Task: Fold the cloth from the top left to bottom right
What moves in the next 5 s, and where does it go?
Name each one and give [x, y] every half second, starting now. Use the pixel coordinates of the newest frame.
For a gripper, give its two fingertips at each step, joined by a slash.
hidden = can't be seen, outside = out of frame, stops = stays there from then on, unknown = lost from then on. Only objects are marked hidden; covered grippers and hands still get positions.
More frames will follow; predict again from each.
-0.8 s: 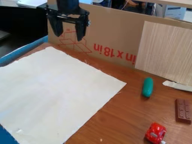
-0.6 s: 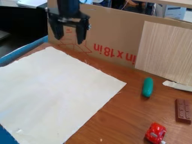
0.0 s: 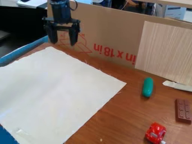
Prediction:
white cloth: [46, 91] [46, 91] [46, 91] [46, 91] [45, 91] [45, 90] [45, 90] [44, 91] [44, 93] [44, 97] [45, 100]
black robot gripper: [54, 44]/[73, 46] [49, 45]/[66, 46] [45, 46]/[61, 45] [41, 47]/[56, 45] [42, 48]/[53, 47] [43, 49]/[51, 49] [45, 50]/[51, 52] [40, 49]/[45, 50] [34, 60]/[38, 61] [29, 73]/[31, 74] [22, 86]/[24, 87]

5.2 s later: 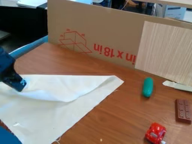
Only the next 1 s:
white cloth: [45, 101] [46, 104] [46, 106]
black robot gripper: [19, 91]/[21, 92] [17, 108]/[19, 109] [20, 116]/[19, 120]

